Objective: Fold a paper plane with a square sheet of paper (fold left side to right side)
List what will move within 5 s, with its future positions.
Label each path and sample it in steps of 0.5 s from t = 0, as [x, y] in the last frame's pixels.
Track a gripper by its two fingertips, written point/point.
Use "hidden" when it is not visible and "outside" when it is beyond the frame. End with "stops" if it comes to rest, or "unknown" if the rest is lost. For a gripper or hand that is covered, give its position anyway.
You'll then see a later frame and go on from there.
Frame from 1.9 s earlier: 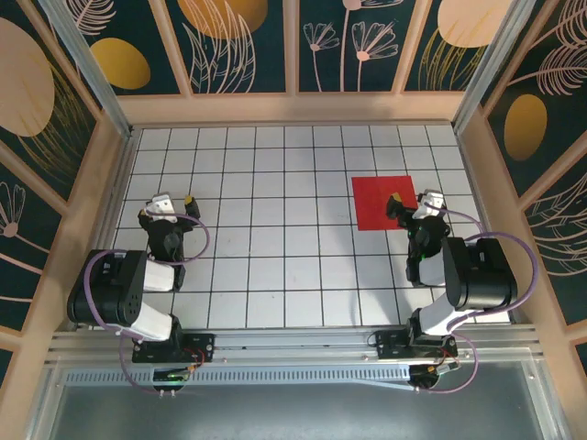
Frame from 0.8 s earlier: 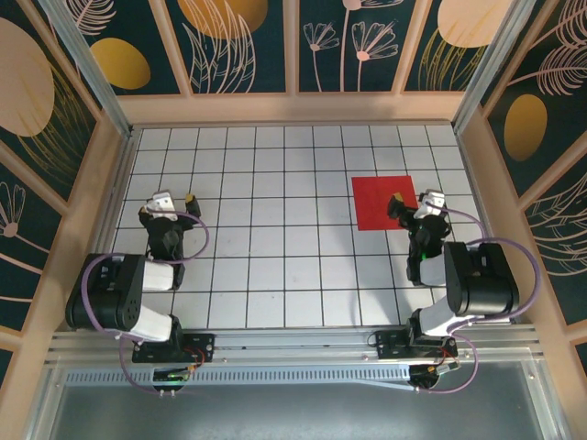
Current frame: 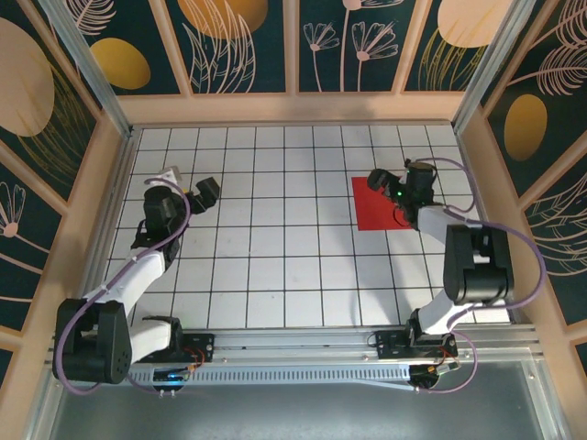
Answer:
red square paper: [385, 203] [385, 203] [357, 212] [319, 229] [305, 234] [304, 235] [304, 235] [304, 235] [304, 234] [312, 228] [325, 217]
robot's left gripper: [186, 191]/[211, 181] [211, 202]/[232, 192] [211, 203]/[232, 193] [212, 205]/[234, 194] [217, 209]/[238, 197] [260, 228]/[272, 223] [274, 240]/[280, 239] [275, 247]/[278, 246] [275, 246]/[278, 245] [276, 242]/[280, 241] [248, 210]/[262, 204]
robot's right gripper: [374, 177]/[397, 191] [360, 183]/[382, 197] [340, 190]/[360, 204] [295, 208]/[315, 224] [283, 208]/[305, 223] [310, 197]/[338, 201] [307, 208]/[335, 209] [305, 211]/[332, 211] [300, 220]/[325, 218] [302, 226]/[314, 225] [319, 210]/[324, 211]

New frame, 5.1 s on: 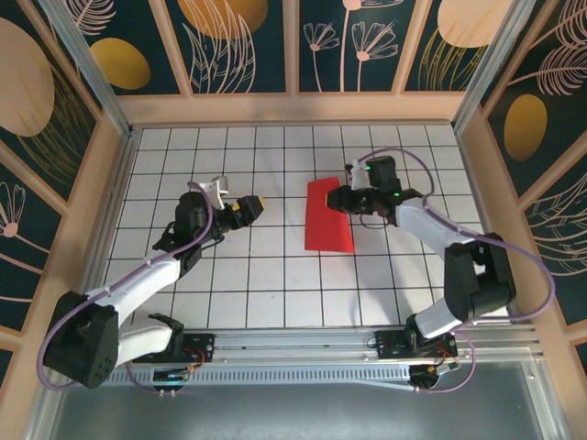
red square paper: [327, 215] [333, 202] [318, 200] [314, 198] [313, 200] [299, 228] [297, 236] [297, 236] [299, 236] [304, 236] [307, 235]
robot's left gripper: [247, 207]/[262, 201] [262, 190]/[271, 198] [288, 194]/[292, 207] [290, 200]/[290, 200] [287, 202]/[287, 202] [279, 226]/[279, 226] [274, 234]/[274, 234] [275, 234]/[275, 234] [274, 233]/[281, 231] [289, 226]/[300, 223] [297, 231]/[307, 228]
robot's right gripper: [325, 202]/[330, 203] [330, 188]/[332, 187] [315, 189]/[315, 187] [319, 184]/[320, 182] [332, 184]/[338, 182] [342, 199]/[351, 202] [335, 221]/[335, 221] [325, 234]/[325, 234] stops

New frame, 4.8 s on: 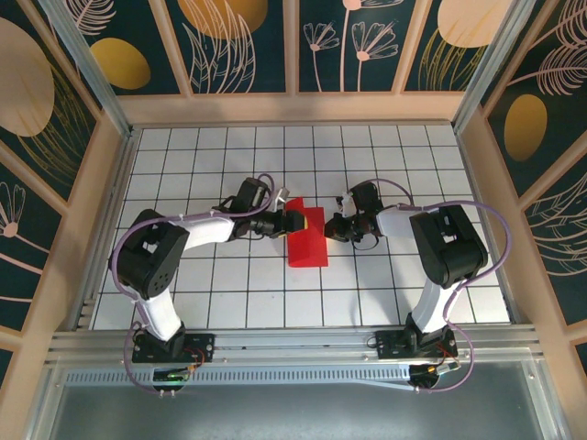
robot's right gripper: [324, 235]/[324, 236] [323, 235]/[324, 235] [324, 231]/[325, 231] [320, 227]/[325, 229] [310, 232]/[313, 233] [313, 231]/[313, 231] [320, 235]/[320, 235] [320, 235]/[321, 235] [321, 235]/[321, 235] [327, 232]/[331, 233] [341, 224]/[345, 225]

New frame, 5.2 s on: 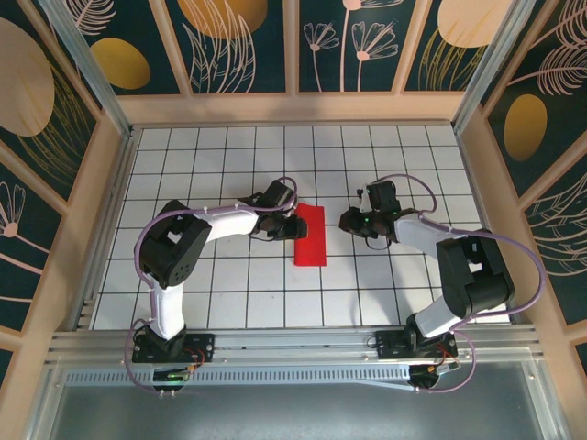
robot's left gripper: [294, 236]/[303, 235] [294, 236]/[303, 235] [294, 236]/[304, 235] [293, 236]/[303, 235] [293, 236]/[303, 235] [293, 235]/[303, 235] [283, 218]/[297, 218] [306, 223]/[307, 223] [303, 234]/[303, 234] [299, 238]/[299, 238] [286, 238]/[286, 238]
robot's right gripper: [341, 225]/[346, 226] [341, 225]/[346, 226] [341, 225]/[345, 226] [332, 233]/[332, 233] [318, 240]/[319, 240] stops

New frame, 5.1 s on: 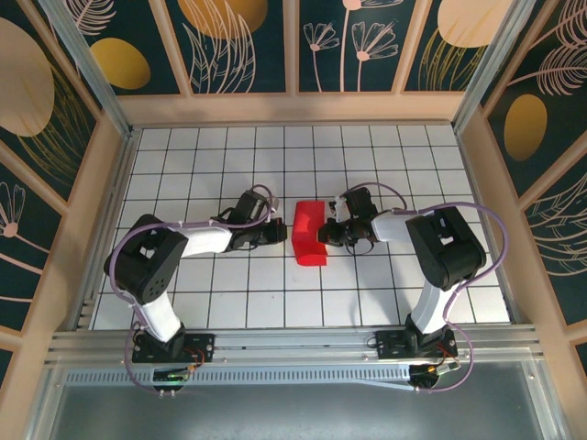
robot's left gripper: [286, 234]/[286, 234] [304, 237]/[304, 237] [303, 241]/[303, 241] [303, 241]/[303, 241] [303, 241]/[303, 241] [302, 243]/[302, 243] [296, 253]/[296, 253] [303, 237]/[303, 237] [303, 251]/[303, 251] [301, 258]/[301, 258] [299, 267]/[299, 267]
robot's right gripper: [318, 241]/[318, 241] [318, 241]/[318, 241] [318, 240]/[318, 241] [316, 239]/[316, 239] [305, 231]/[305, 231] stops

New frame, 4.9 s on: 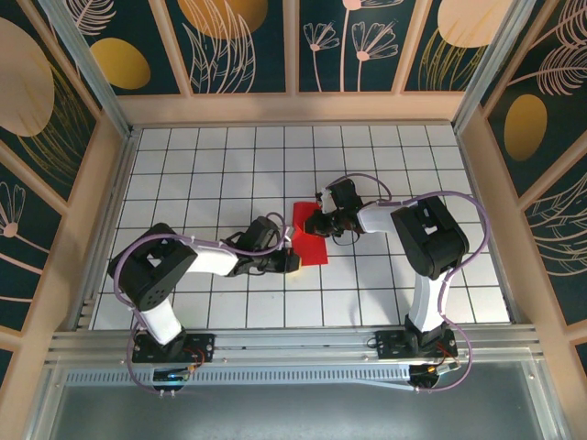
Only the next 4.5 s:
robot's left gripper: [300, 266]/[300, 266] [295, 246]/[295, 246] [300, 242]/[300, 242] [300, 241]/[300, 241] [300, 241]/[300, 241] [302, 233]/[302, 233] [300, 230]/[300, 230] [299, 232]/[299, 232] [288, 217]/[288, 217] [278, 214]/[278, 214]
robot's right gripper: [305, 231]/[306, 231] [305, 232]/[305, 232] [305, 232]/[305, 232] [306, 229]/[306, 229] [308, 250]/[308, 250] stops

